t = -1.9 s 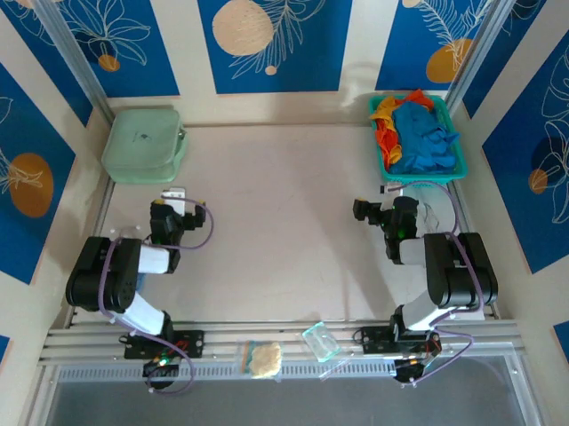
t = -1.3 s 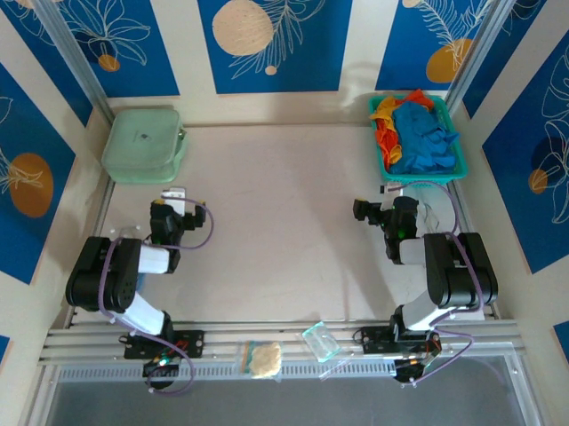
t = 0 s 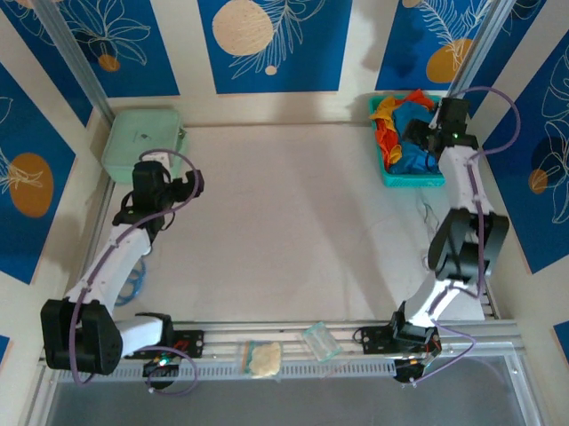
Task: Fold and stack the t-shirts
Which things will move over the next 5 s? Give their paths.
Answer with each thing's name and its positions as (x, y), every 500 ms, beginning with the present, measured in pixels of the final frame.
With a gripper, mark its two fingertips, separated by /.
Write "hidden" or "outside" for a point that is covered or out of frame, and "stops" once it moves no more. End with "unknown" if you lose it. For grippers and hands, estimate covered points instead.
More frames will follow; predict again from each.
blue t-shirt: (422, 140) (422, 140) (411, 142) (382, 145) (353, 148) (332, 162) (317, 184) (302, 206) (299, 210) stops
yellow t-shirt: (400, 131) (400, 131) (399, 135) (397, 144) (395, 153) (393, 156) (393, 155) (392, 154) (393, 152) (410, 137) (415, 137)
robot's left gripper: (164, 181)/(195, 175) (174, 192)/(206, 187) (178, 190)/(208, 185) (182, 189)/(211, 184) (178, 185)/(208, 181) (180, 186)/(211, 183) (215, 193)/(247, 197) (245, 200)/(274, 200) (253, 208)/(279, 207) (254, 208)/(280, 209) (256, 213)/(283, 216)
robot's right gripper: (411, 134)/(435, 143) (414, 149)/(423, 153) (418, 143)/(419, 143) (417, 103)/(418, 103) (380, 86)/(380, 86) (302, 149)/(307, 148) (347, 191)/(372, 197) (341, 191)/(360, 198) (348, 184)/(348, 184) (422, 97)/(423, 97) (416, 149)/(423, 153)

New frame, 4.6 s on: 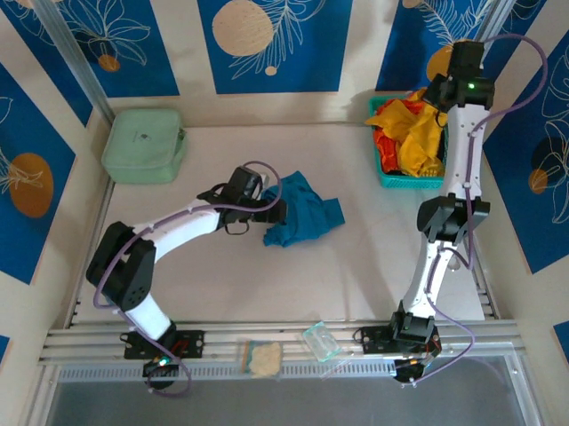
blue t-shirt: (299, 210) (299, 210) (299, 210) (299, 210) (299, 210) (297, 209) (271, 208) (214, 210) (217, 225) (253, 240) (284, 249)
robot's left gripper: (256, 210)/(282, 212) (254, 212)/(282, 215) (253, 193)/(283, 195) (257, 197)/(277, 190) (275, 193)/(280, 190) (277, 185)/(278, 184) (256, 171)/(257, 170) (191, 143)/(193, 144) (201, 139)/(203, 140) (312, 180)/(313, 181) (304, 165)/(330, 181)
robot's right gripper: (440, 99)/(440, 100) (412, 148)/(426, 154) (387, 133)/(418, 141) (306, 226)/(330, 227) (284, 230)/(305, 228) (280, 232)/(292, 229) (263, 232)/(263, 231) (209, 237)/(209, 237) (232, 222)/(232, 222) (315, 240)/(315, 240) (350, 249)/(371, 256)

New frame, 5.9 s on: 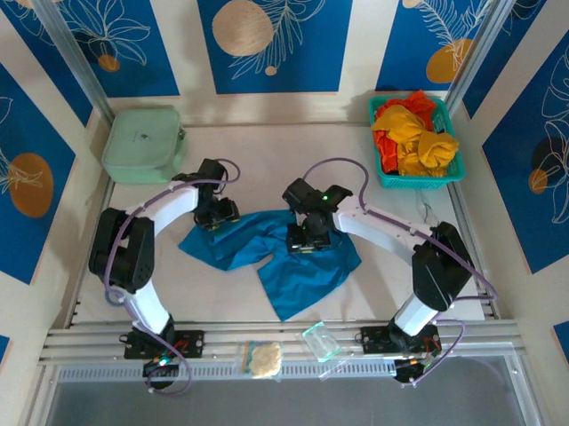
robot's left gripper: (218, 226)/(233, 220) (207, 222)/(223, 215) (209, 227)/(223, 221) (215, 224)/(220, 221) (213, 219)/(223, 215) (210, 224)/(221, 221) (209, 224)/(219, 221) (218, 220)/(220, 219) (222, 191)/(223, 191) (224, 194)/(231, 193) (188, 200)/(210, 194)
robot's right gripper: (295, 250)/(305, 249) (293, 251)/(303, 250) (293, 253)/(301, 252) (296, 253)/(299, 253) (294, 252)/(297, 252) (292, 254)/(296, 253) (291, 255)/(294, 254) (291, 255)/(294, 254) (290, 256)/(293, 256) (289, 246)/(296, 247) (240, 204)/(249, 200)

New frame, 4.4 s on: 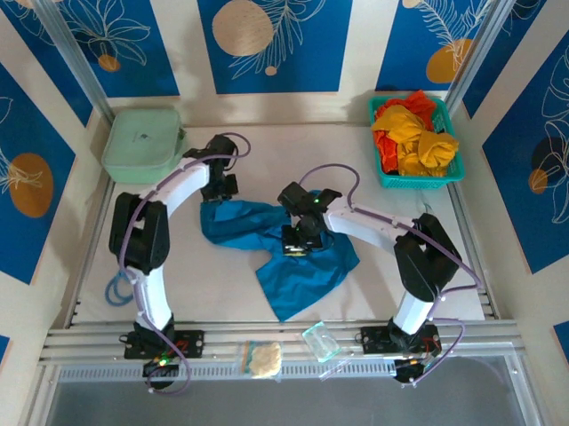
blue t-shirt: (288, 244) (287, 244) (287, 244) (286, 244) (284, 241) (268, 227) (267, 231) (267, 231) (266, 227) (264, 224) (263, 220)
robot's left gripper: (225, 198)/(225, 198) (201, 192)/(227, 187) (185, 216)/(199, 210) (193, 214)/(194, 213) (191, 232)/(191, 231) (179, 262)/(179, 261) (173, 250)/(192, 237) (214, 204)/(233, 198) (220, 207)/(224, 206) (196, 221)/(197, 220) (191, 213)/(191, 213)
robot's right gripper: (290, 252)/(295, 252) (250, 206)/(259, 204) (225, 205)/(237, 199) (231, 202)/(233, 200) (238, 177)/(238, 177) (244, 138)/(244, 138) (248, 144)/(264, 142) (316, 181)/(333, 180) (318, 192)/(328, 191) (331, 160)/(331, 160) (339, 146)/(354, 146)

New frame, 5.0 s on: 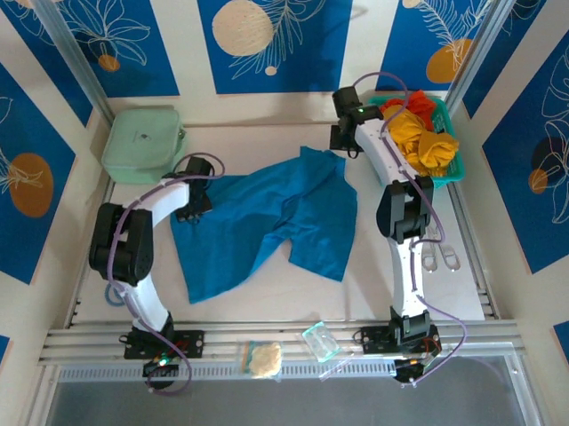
blue t-shirt: (263, 220) (262, 218) (262, 218) (268, 223) (274, 227) (280, 233) stops
robot's left gripper: (191, 214)/(191, 214) (178, 179)/(199, 173) (184, 233)/(207, 226) (188, 244)/(208, 237) (201, 243)/(202, 243) (203, 232)/(205, 232) (194, 222)/(211, 218) (200, 200)/(220, 195) (201, 223)/(220, 218) (203, 230)/(219, 227) (204, 229)/(217, 226)
robot's right gripper: (339, 145)/(354, 146) (337, 201)/(352, 202) (342, 254)/(354, 257) (340, 252)/(340, 252) (362, 257)/(362, 257) (370, 286)/(370, 286) (363, 265)/(376, 269) (328, 170)/(341, 171) (329, 156)/(343, 154) (338, 161)/(338, 161) (341, 146)/(341, 146)

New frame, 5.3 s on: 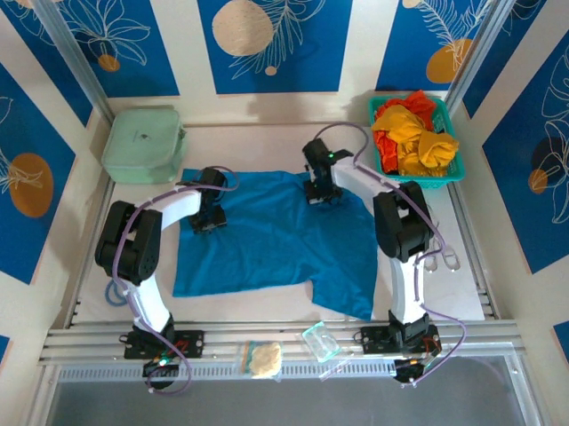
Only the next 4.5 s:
blue t-shirt: (278, 237) (278, 238) (278, 238) (278, 238) (279, 237) (280, 231) (280, 231) (280, 231) (280, 230) (281, 225)
robot's right gripper: (319, 199)/(319, 199) (298, 208)/(311, 207) (331, 197)/(346, 205) (330, 196)/(342, 205) (334, 180)/(334, 180) (331, 127)/(336, 126) (338, 150)/(351, 147) (311, 187)/(323, 182) (328, 181)/(328, 181) (358, 141)/(358, 141)

